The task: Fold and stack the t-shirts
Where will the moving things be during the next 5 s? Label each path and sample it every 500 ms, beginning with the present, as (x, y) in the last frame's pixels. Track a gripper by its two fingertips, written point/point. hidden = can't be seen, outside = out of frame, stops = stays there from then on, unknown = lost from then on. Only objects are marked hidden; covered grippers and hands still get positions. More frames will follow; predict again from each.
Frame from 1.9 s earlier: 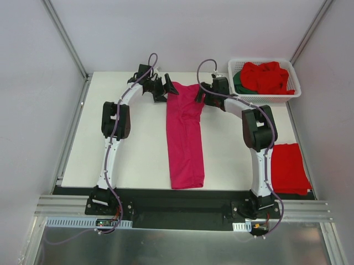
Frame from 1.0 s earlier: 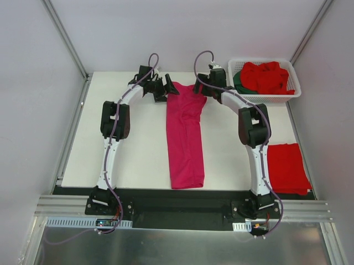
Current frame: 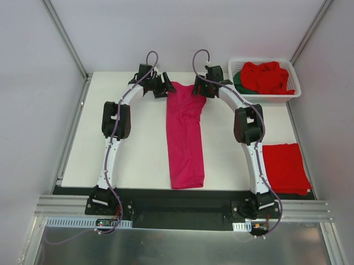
left gripper: (176, 91)/(169, 96) (173, 93)/(172, 94) (175, 91)/(174, 91) (176, 90)/(175, 91) (177, 93)/(171, 95) (178, 96)/(168, 100) (178, 98)/(165, 102) (177, 98)/(165, 103) stops
right gripper: (192, 94)/(201, 97) (198, 96)/(200, 97) (199, 96)/(201, 97) (200, 92)/(202, 92) (198, 93)/(205, 94) (197, 94)/(209, 96) (195, 98)/(209, 100) (194, 101)/(209, 102) (199, 97)/(212, 98) (208, 97)/(214, 98) (206, 97)/(212, 98)

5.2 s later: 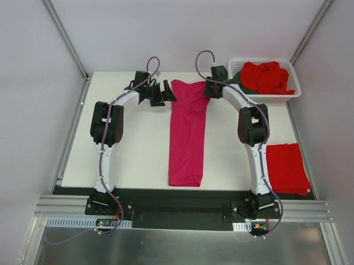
left gripper: (177, 101)/(165, 105) (178, 101)/(165, 106) (178, 102)/(165, 107) (178, 102)/(165, 107) (179, 103)/(166, 107) (179, 102)/(166, 107) (179, 103)/(167, 108) (179, 107)/(167, 111) (178, 123)/(164, 127) (167, 160)/(154, 165) (169, 167)/(157, 172)
right gripper: (205, 97)/(211, 98) (204, 95)/(207, 97) (198, 92)/(203, 94) (192, 96)/(204, 99) (190, 95)/(204, 98) (188, 92)/(201, 95) (189, 96)/(203, 98) (193, 103)/(208, 103) (198, 125)/(214, 126) (197, 154)/(210, 158) (197, 164)/(208, 169)

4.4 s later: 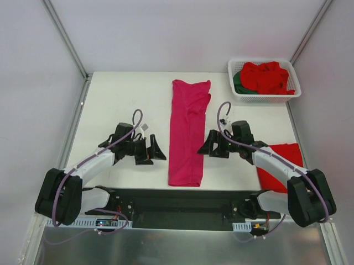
left gripper: (166, 159)/(153, 164) (169, 166)/(156, 171) (171, 173)/(159, 177) (173, 178)/(162, 182) (177, 179)/(166, 183) (176, 179)/(168, 183) (176, 180)/(168, 183) stops
right gripper: (197, 153)/(210, 156) (197, 163)/(209, 167) (196, 173)/(207, 179) (195, 180)/(205, 186) (192, 180)/(202, 186) (194, 182)/(202, 187) (195, 183)/(201, 187) (196, 184)/(200, 187) stops

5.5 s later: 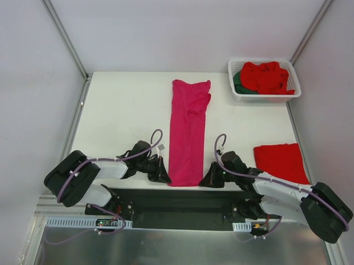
pink t-shirt: (188, 132) (188, 134) (188, 138) (189, 144) (188, 148) (188, 148) (188, 146) (189, 144) (189, 139) stops
left gripper: (171, 182)/(170, 183) (171, 184)/(170, 185) (169, 188)/(168, 189) (167, 192)/(166, 193) (166, 197)/(165, 198) (171, 197)/(170, 197) (174, 194)/(173, 194) (175, 187)/(174, 188) (172, 176)/(171, 177) (175, 165)/(174, 166) (174, 161)/(173, 162)
right gripper: (199, 185)/(200, 186) (201, 186)/(202, 187) (202, 190)/(203, 191) (203, 197)/(204, 198) (203, 202)/(204, 204) (201, 201)/(202, 202) (201, 198)/(202, 199) (203, 191)/(204, 193) (203, 183)/(204, 184) (204, 176)/(205, 177) (203, 167)/(204, 168)

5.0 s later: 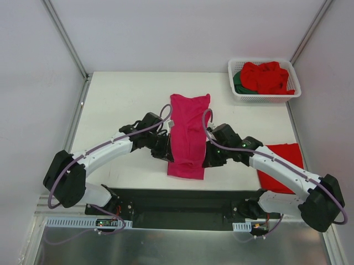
left gripper: (174, 161)/(173, 162) (175, 153)/(174, 154) (175, 150)/(174, 150) (175, 148)/(174, 149) (175, 146)/(174, 147) (176, 143)/(175, 144) (175, 142)/(174, 143) (175, 142)/(174, 142) (177, 142)/(173, 143) (179, 143)/(163, 145) (175, 152)/(159, 153)
right gripper: (202, 166)/(204, 167) (201, 159)/(202, 160) (200, 154)/(201, 155) (200, 152)/(201, 153) (199, 149)/(200, 150) (199, 147)/(200, 148) (200, 147)/(201, 148) (201, 146)/(202, 147) (201, 145)/(205, 147) (199, 144)/(215, 147) (198, 153)/(215, 154)

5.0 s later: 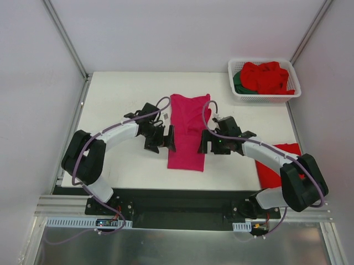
left gripper: (175, 152)/(159, 153) (176, 157)/(161, 160) (176, 158)/(165, 163) (176, 161)/(165, 164) (176, 163)/(166, 167) (178, 166)/(168, 169) (178, 166)/(168, 169) (179, 165)/(169, 168) (178, 165)/(170, 169) (176, 166)/(171, 169) (174, 168)/(171, 169)
right gripper: (198, 153)/(215, 154) (199, 155)/(215, 160) (196, 157)/(210, 162) (196, 161)/(209, 166) (196, 167)/(209, 173) (194, 165)/(206, 172) (193, 165)/(204, 172) (194, 166)/(203, 172) (194, 167)/(202, 172) (197, 169)/(202, 173) (200, 172)/(203, 173)

